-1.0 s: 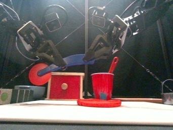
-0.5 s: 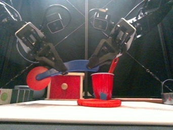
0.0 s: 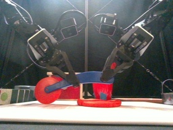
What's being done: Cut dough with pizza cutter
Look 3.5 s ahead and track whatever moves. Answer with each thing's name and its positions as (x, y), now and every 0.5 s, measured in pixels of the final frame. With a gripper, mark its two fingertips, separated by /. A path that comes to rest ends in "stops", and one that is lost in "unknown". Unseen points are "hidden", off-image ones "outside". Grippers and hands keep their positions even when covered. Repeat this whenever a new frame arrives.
pizza cutter with blue handle and red wheel: (70, 84) (74, 84) (78, 84) (82, 86) (91, 87) (102, 88) (113, 89) (123, 88)
left gripper: (77, 85)/(75, 85) (81, 85)/(79, 85) (85, 86)/(84, 86) (88, 88)/(87, 88) (98, 89)/(96, 89) (108, 90)/(106, 91) (119, 91)/(117, 92) (130, 91)/(127, 92)
right gripper: (103, 80)/(103, 79) (106, 80)/(106, 79) (110, 80)/(110, 79) (114, 84)/(114, 83) (125, 87)/(124, 86) (136, 91)/(135, 90) (148, 92)/(146, 91) (158, 92)/(156, 91)

